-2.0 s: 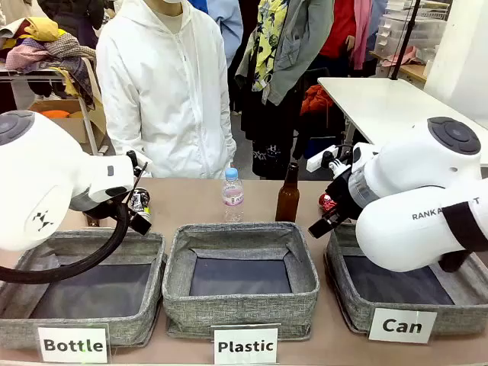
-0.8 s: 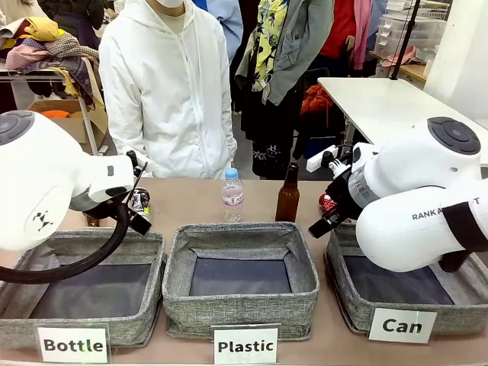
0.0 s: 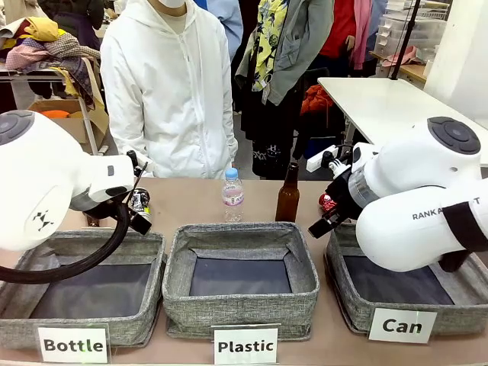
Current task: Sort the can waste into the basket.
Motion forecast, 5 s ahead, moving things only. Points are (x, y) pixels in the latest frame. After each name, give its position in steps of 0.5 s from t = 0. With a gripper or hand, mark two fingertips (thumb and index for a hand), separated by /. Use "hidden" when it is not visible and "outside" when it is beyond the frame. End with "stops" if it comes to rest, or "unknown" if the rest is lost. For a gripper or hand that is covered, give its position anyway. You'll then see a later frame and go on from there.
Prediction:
brown glass bottle: (92, 204) (92, 204) (92, 204) (92, 204) (92, 204) (92, 204) (92, 204) (92, 204) (94, 204) (97, 192) (101, 201)
hand on the left: outside outside outside outside outside outside (160, 175)/(157, 182) (115, 187)/(110, 194) (102, 199)/(87, 204) (107, 186)/(87, 199) (111, 185)/(89, 211)
robot's left gripper: (146, 231)/(119, 214) (167, 219)/(139, 206) (56, 191)/(75, 197) outside outside outside stops
robot's right gripper: (337, 213)/(311, 231) (340, 217)/(312, 228) (413, 199)/(416, 184) outside outside outside outside (429, 176)/(396, 171) (421, 175)/(388, 173) (394, 165)/(361, 169) (370, 167)/(340, 175)

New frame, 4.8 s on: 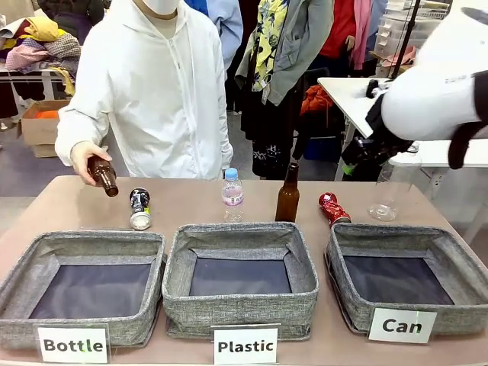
brown glass bottle: (101, 172) (100, 243) (102, 281) (116, 284) (130, 286) stops
crushed red can: (334, 210) (334, 210) (334, 210) (334, 210) (334, 210) (334, 210) (335, 211) (336, 209) (337, 199) (353, 169) (401, 175)
hand on the left: (111, 159)/(94, 184) (112, 223)/(82, 252) (118, 267)/(79, 292) (148, 215)/(129, 232) (178, 162)/(179, 173) (190, 149)/(195, 158) (188, 154)/(193, 163) (192, 156)/(197, 164) (205, 155)/(209, 163) (216, 164)/(217, 173) (220, 173)/(219, 183)
hand on the right: outside outside (219, 173)/(220, 179) (218, 174)/(220, 180) (217, 174)/(220, 180) (223, 175)/(226, 180) (219, 175)/(223, 180) (222, 174)/(225, 180) (230, 172)/(234, 178) stops
robot's right gripper: (378, 164)/(346, 170) (359, 175)/(331, 183) (347, 188)/(321, 197) (344, 199)/(319, 208) (343, 204)/(319, 214) (341, 208)/(317, 218) (332, 215)/(329, 217) (332, 216)/(329, 217) (330, 214)/(328, 215) (341, 181)/(339, 182) (384, 180)/(382, 181)

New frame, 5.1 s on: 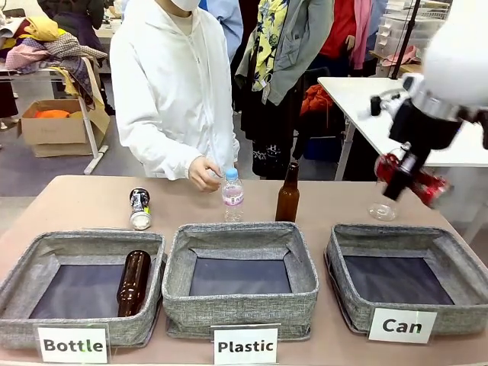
brown glass bottle: (288, 197) (288, 197) (270, 174) (251, 152) (207, 153) (125, 189) (109, 235) (108, 284) stops
crushed red can: (412, 179) (452, 214) (432, 241) (412, 268) (399, 284) stops
hand on the left: (221, 175)/(219, 185) (262, 172)/(261, 184) (252, 156)/(254, 171) (243, 140)/(247, 157) (206, 142)/(207, 163) (130, 172)/(116, 197) (107, 214)/(92, 237) (97, 260)/(85, 277) (160, 132)/(169, 142) (178, 122)/(186, 131) (184, 122)/(192, 131)
hand on the right: (231, 169)/(234, 175) outside outside outside outside outside outside (221, 175)/(223, 180) stops
robot's right gripper: (392, 193)/(390, 194) (434, 234)/(436, 237) (430, 229)/(438, 239) (425, 225)/(442, 244) (418, 220)/(443, 249) (414, 220)/(425, 237) (410, 199)/(411, 178) (404, 187)/(404, 152) (403, 190)/(402, 158) stops

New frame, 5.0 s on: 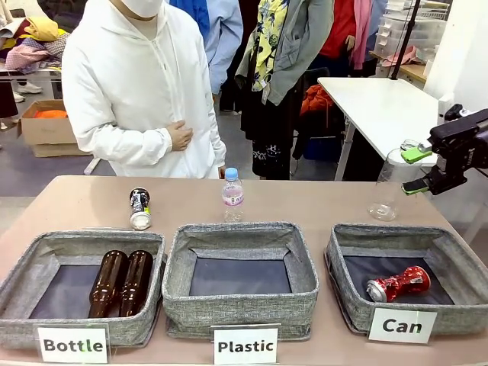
small plastic bottle with blue cap: (233, 197) (233, 197) (233, 197) (233, 197) (233, 197) (233, 197) (234, 201) (248, 227) (246, 255) (235, 280) (235, 280)
hand on the left: (184, 122)/(192, 131) (186, 125)/(194, 134) (212, 124)/(217, 133) (226, 125)/(230, 135) (231, 130)/(234, 138) (232, 159)/(218, 166) (228, 197)/(231, 216) (236, 230)/(228, 243) (236, 214)/(230, 227) (231, 165)/(233, 180) (221, 132)/(224, 138)
hand on the right: (221, 175)/(224, 180) (220, 176)/(223, 181) (243, 176)/(246, 181) (254, 178)/(257, 182) (258, 178)/(262, 184) (258, 178)/(262, 184) (259, 178)/(263, 183) (260, 177)/(263, 182) (259, 176)/(261, 181) (255, 176)/(257, 181) (245, 176)/(248, 181)
robot's left gripper: outside outside (41, 162)/(22, 191) (121, 144)/(85, 163) (131, 158)/(96, 174) (139, 164)/(105, 180) (137, 165)/(105, 182) (28, 148)/(4, 181) outside (58, 155)/(35, 185) (54, 155)/(29, 185)

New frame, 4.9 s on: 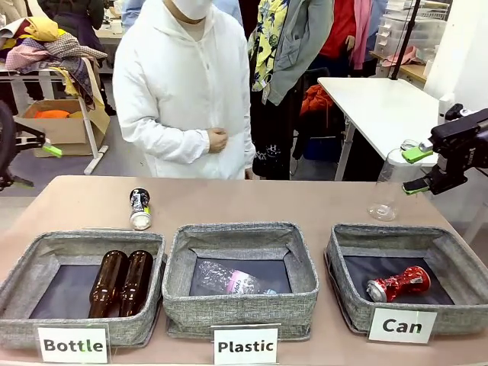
black and lime Pepsi can: (140, 209) (140, 209) (140, 209) (140, 209) (140, 209) (140, 209) (140, 209) (141, 206) (122, 186) (65, 173) (0, 162)
large clear plastic bottle: (395, 181) (395, 181) (395, 181) (395, 181) (395, 181) (395, 181) (395, 181) (385, 180) (319, 161) (276, 191) (242, 235)
hand on the left: (225, 132)/(227, 138) (206, 132)/(209, 138) (196, 133)/(199, 139) (208, 136)/(211, 142) (225, 139)/(228, 144) (237, 141)/(241, 146) (243, 142)/(248, 148) (244, 144)/(249, 150) (240, 145)/(247, 153) (235, 147)/(243, 155) (230, 149)/(238, 158)
hand on the right: (248, 176)/(251, 181) (233, 176)/(237, 181) (227, 176)/(231, 181) (238, 177)/(244, 182) (262, 174)/(271, 179) (300, 171)/(315, 172) (369, 180)/(398, 166) (364, 187)/(399, 176) (299, 172)/(339, 180) (268, 194)/(296, 205) (249, 227)/(262, 236)
robot's left gripper: (60, 155)/(34, 184) (88, 155)/(59, 181) (135, 173)/(101, 188) (161, 192)/(128, 200) (156, 207)/(124, 213) (151, 214)/(132, 218) (148, 211)/(137, 213) (149, 208)/(137, 210) (136, 188)/(123, 190) (104, 179)/(95, 179) (6, 183)/(6, 182)

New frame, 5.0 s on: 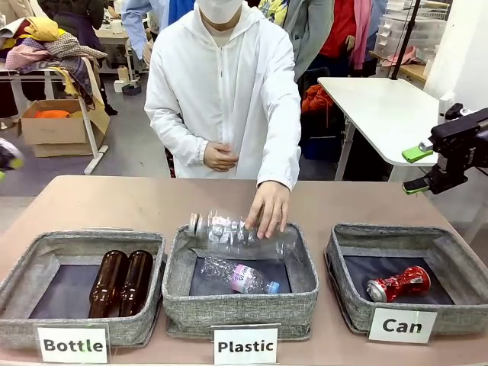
crushed red can: (399, 284) (399, 284) (399, 284) (399, 284) (399, 284) (399, 284) (401, 286) (411, 294) (419, 300) stops
black and lime Pepsi can: (0, 162) (0, 162) (45, 170) (166, 179) (264, 195) (351, 213) (419, 230) (408, 248) (400, 263) (403, 264) (405, 265)
small plastic bottle with blue cap: (239, 277) (227, 291) (224, 295) stops
large clear plastic bottle: (242, 235) (241, 263) (240, 264) (240, 265) stops
hand on the left: (230, 149)/(238, 158) (223, 144)/(232, 152) (194, 140)/(202, 147) (184, 140)/(190, 146) outside outside outside outside outside outside (185, 143)/(191, 149)
hand on the right: (249, 227)/(262, 236) (293, 154)/(303, 158) outside outside outside outside outside outside outside outside outside
robot's left gripper: (6, 183)/(6, 182) outside (51, 175)/(52, 177) (168, 181)/(164, 181) (328, 218)/(315, 209) (397, 244)/(386, 231) (439, 243)/(425, 230) (435, 244)/(404, 216) (434, 238)/(404, 211) (386, 214)/(355, 190) (290, 179)/(258, 175)
robot's right gripper: (405, 189)/(404, 157) (405, 189)/(404, 158) (406, 190)/(405, 158) outside outside outside outside outside outside outside outside

